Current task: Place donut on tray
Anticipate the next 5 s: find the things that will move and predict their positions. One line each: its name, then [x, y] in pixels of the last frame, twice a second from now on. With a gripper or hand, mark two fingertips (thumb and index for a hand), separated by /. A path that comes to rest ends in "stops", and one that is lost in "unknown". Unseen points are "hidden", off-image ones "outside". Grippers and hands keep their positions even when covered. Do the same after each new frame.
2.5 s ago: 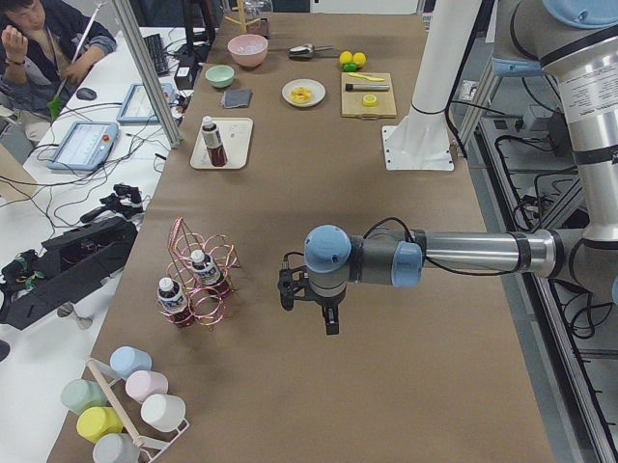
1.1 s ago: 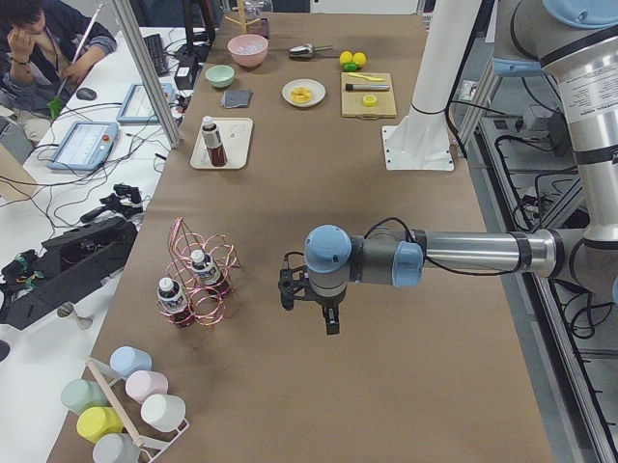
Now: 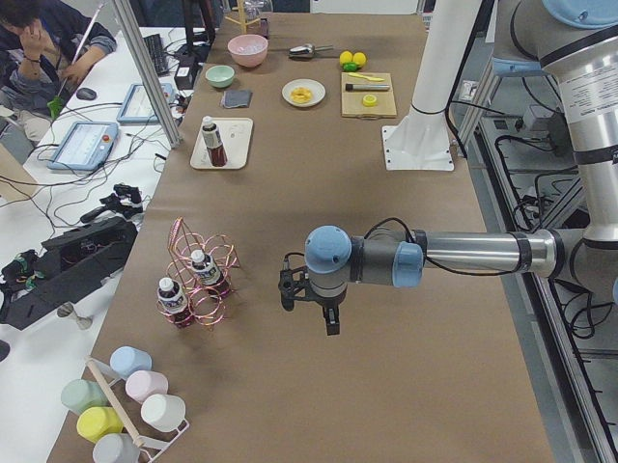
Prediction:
white round plate: [303, 93] [303, 93] [303, 93] [303, 93] [303, 93] [303, 93] [297, 93] [287, 90] [269, 98] [248, 112] [227, 125]
yellow donut: [301, 95] [301, 95] [301, 95] [301, 95] [301, 95] [301, 96] [295, 95] [284, 93] [267, 100] [246, 113] [225, 126]
left gripper: outside outside [301, 44]/[302, 41] [303, 64]/[304, 61] [305, 83]/[306, 79] [306, 82]/[307, 80] [303, 81]/[303, 79] [293, 79]/[294, 77] [278, 86]/[279, 85] [260, 99]/[261, 98] [242, 112]/[244, 111]
human hand on the left: [39, 28]/[31, 21] [52, 64]/[51, 64] [63, 95]/[67, 100] [62, 96]/[66, 101] [61, 96]/[65, 103] [61, 96]/[65, 103] [54, 83]/[58, 91] [39, 57]/[44, 67] [29, 40]/[33, 46] [23, 29]/[22, 28] [16, 18]/[11, 10]

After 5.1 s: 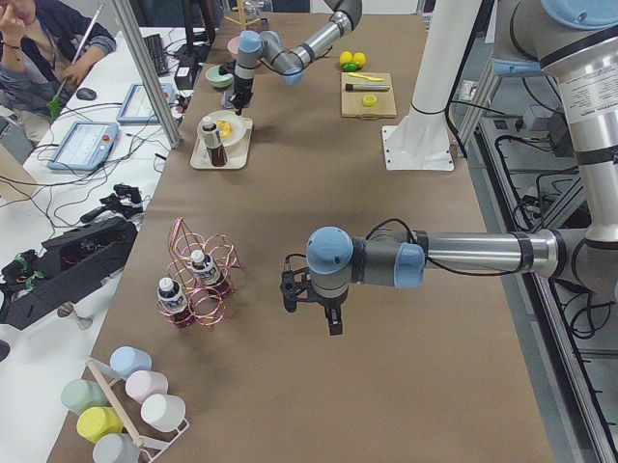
left gripper: [238, 115]/[239, 114] [235, 117]/[242, 114] [238, 107]/[247, 101] [254, 73]/[262, 65] [282, 32]/[284, 27] outside outside outside outside outside outside
human hand on the left: [14, 15]/[9, 6] [38, 55]/[45, 57] [48, 83]/[57, 90] [52, 109]/[58, 116] stops

